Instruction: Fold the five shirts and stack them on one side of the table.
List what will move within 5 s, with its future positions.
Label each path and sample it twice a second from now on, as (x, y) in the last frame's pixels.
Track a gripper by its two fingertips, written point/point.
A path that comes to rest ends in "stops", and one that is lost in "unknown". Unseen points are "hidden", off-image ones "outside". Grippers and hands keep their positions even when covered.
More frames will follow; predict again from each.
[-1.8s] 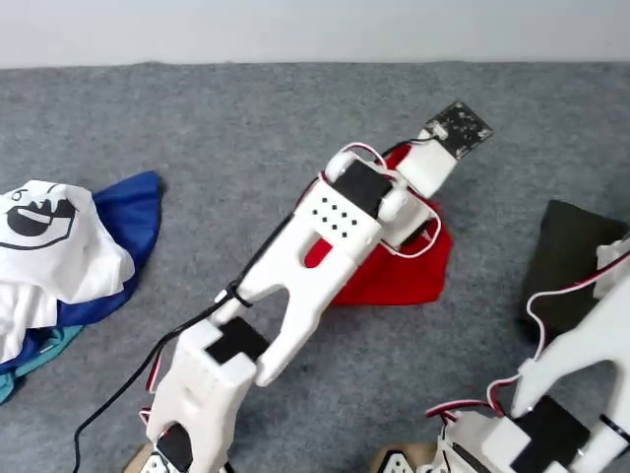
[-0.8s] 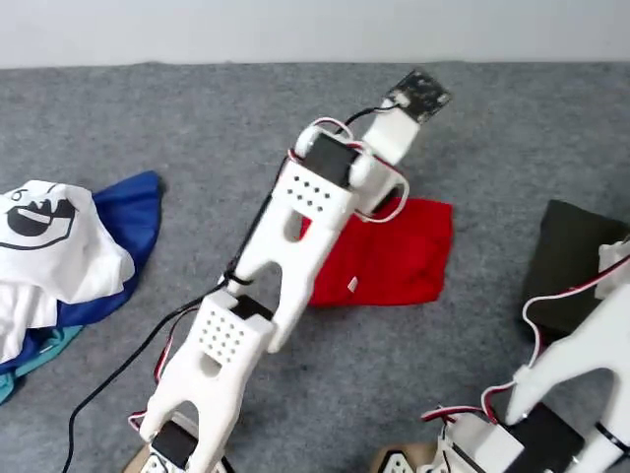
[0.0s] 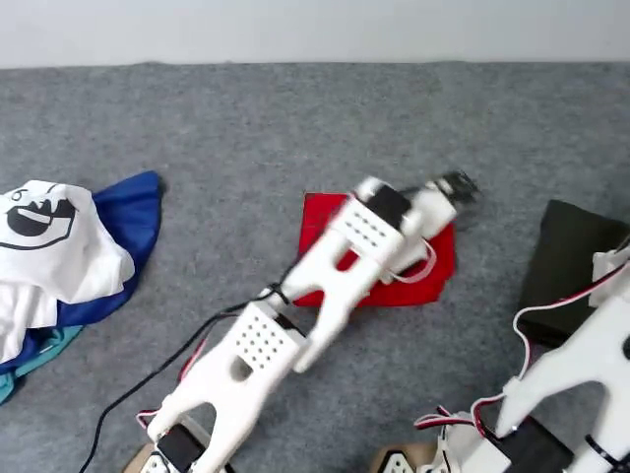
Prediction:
left gripper: (383, 254)/(390, 260) (374, 246)/(381, 252) (373, 275)/(380, 281) (300, 247)/(310, 252) (226, 218)/(241, 223) (143, 228)/(159, 230) (72, 256)/(87, 256) stops
right gripper: outside outside outside outside (510, 266)/(534, 266) (483, 243)/(509, 243) (447, 212)/(476, 212) (444, 212)/(468, 212) (444, 221)/(457, 221) (439, 191)/(455, 189) (425, 207)/(456, 206)

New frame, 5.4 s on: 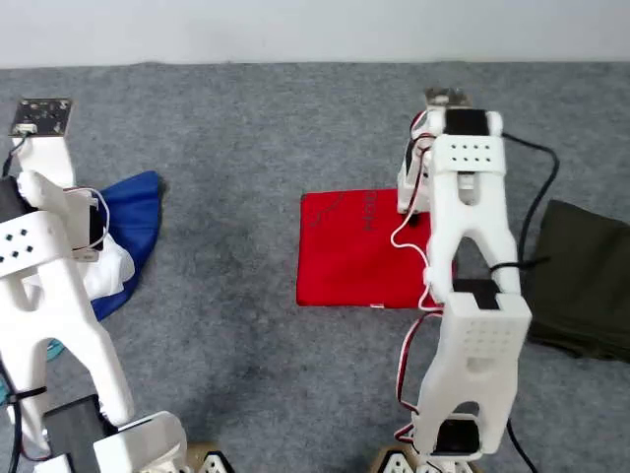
red folded shirt: (377, 247) (377, 248) (376, 252) (392, 242) (405, 233) (405, 231) (405, 231) (405, 231) (405, 231) (405, 229) (418, 227)
right gripper: (413, 219)/(457, 219) (404, 242)/(451, 248) (406, 250)/(440, 250) (425, 233)/(444, 223) (439, 217)/(450, 198) (434, 197)/(461, 182) (421, 178)/(467, 185) (403, 198)/(459, 220) (395, 227)/(450, 250) (397, 235)/(439, 253) (414, 231)/(442, 242)

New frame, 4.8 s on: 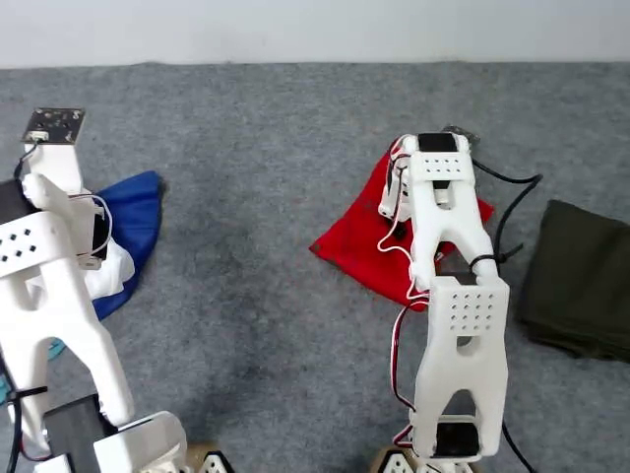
red folded shirt: (406, 228) (438, 226) (496, 225) (569, 236) (602, 260) (604, 267) (603, 274) stops
left gripper: (73, 260)/(88, 261) (73, 260)/(88, 261) (73, 260)/(88, 261) (73, 260)/(88, 261) (73, 260)/(88, 261) (73, 260)/(88, 261) (73, 260)/(88, 261) (73, 260)/(88, 261) (46, 261)/(76, 266) (21, 260)/(53, 271) (15, 246)/(23, 251)
right gripper: (400, 235)/(429, 247) (436, 227)/(461, 235) (503, 218)/(526, 223) (586, 226)/(604, 231) (625, 262)/(628, 268) (621, 268)/(628, 274) (598, 267)/(628, 272) (581, 261)/(618, 266) (551, 301)/(585, 306) (528, 340)/(559, 344) (519, 352)/(549, 356)

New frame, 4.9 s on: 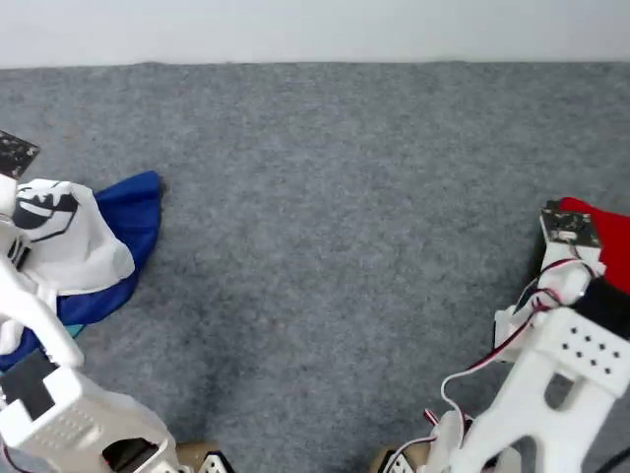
white printed shirt: (51, 254) (55, 223) (156, 197) (252, 231) (273, 260) (271, 260) (270, 260) (270, 260) (270, 260) (268, 259) (253, 258)
left gripper: (14, 257)/(22, 263) (18, 200)/(27, 204) (101, 145)/(109, 150) (173, 179)/(182, 186) (160, 228)/(186, 240) (176, 266)/(213, 294) (224, 310)/(261, 352) (242, 318)/(271, 350) (251, 312)/(262, 324) (229, 297)/(236, 304) (108, 267)/(116, 272)
right gripper: (520, 351)/(549, 355) (518, 356)/(546, 360) (517, 358)/(544, 362) (517, 358)/(544, 362) (517, 358)/(544, 362) (517, 358)/(544, 362) (517, 358)/(544, 362) (517, 358)/(544, 362) (517, 358)/(544, 362) (511, 357)/(539, 360) (475, 350)/(502, 346)

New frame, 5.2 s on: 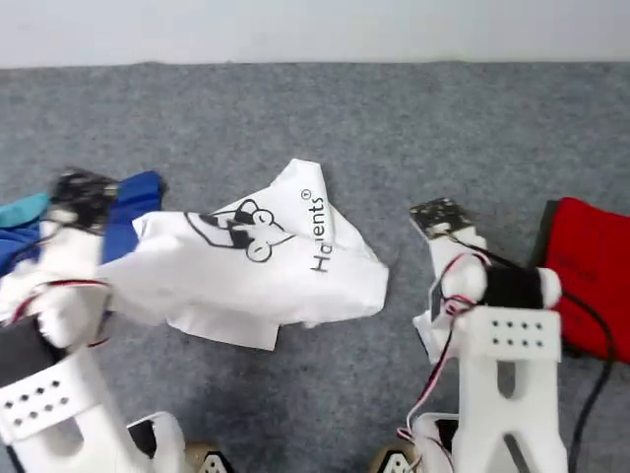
white printed shirt: (242, 260) (219, 271) (218, 271) (217, 253) (217, 254) (217, 254) (217, 254) (217, 254) (225, 239) (240, 215) (262, 206)
left gripper: (37, 276)/(46, 280) (25, 315)/(34, 316) (25, 315)/(34, 316) (25, 315)/(35, 316) (28, 315)/(37, 315) (28, 313)/(37, 313) (28, 313)/(37, 313) (28, 313)/(37, 313) (39, 250)/(43, 248) (57, 145)/(52, 138) (45, 98)/(39, 90)
right gripper: (448, 345)/(474, 335) (371, 327)/(393, 305) (333, 299)/(348, 279) (325, 218)/(340, 200) (323, 210)/(342, 189) (319, 261)/(341, 237) (305, 282)/(326, 259) (305, 283)/(318, 269) (342, 231)/(349, 221) (396, 152)/(405, 142) (475, 110)/(486, 101)

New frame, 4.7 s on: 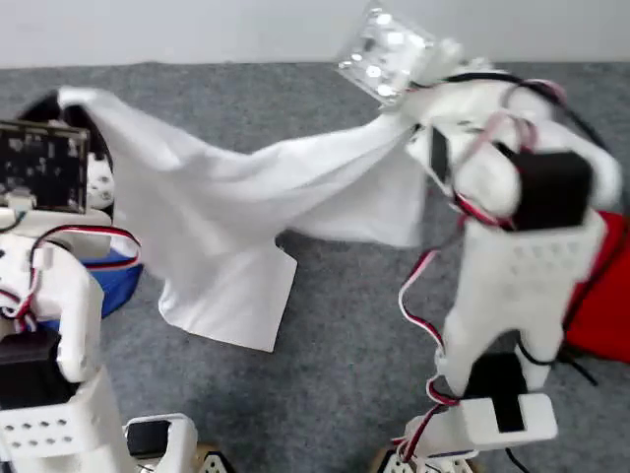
white printed shirt: (246, 205) (273, 206) (300, 207) (295, 248) (285, 266) (307, 266) (305, 242) (297, 251) (298, 275) (301, 287) (303, 296)
left gripper: (65, 103)/(55, 95) (32, 94)/(28, 87) (0, 84)/(0, 79) outside (38, 95)/(28, 90) (157, 98)/(149, 94) (164, 73)/(155, 68) (164, 104)/(163, 103) (169, 181)/(181, 191) (174, 253)/(190, 269) (177, 310)/(197, 331)
right gripper: (417, 120)/(427, 110) (514, 103)/(525, 95) (610, 87)/(622, 79) (591, 229)/(605, 225) (546, 154)/(557, 148) (469, 118)/(476, 112) (456, 109)/(463, 101) (440, 147)/(446, 138) (447, 202)/(453, 192) (462, 215)/(468, 204) (474, 225)/(480, 213)

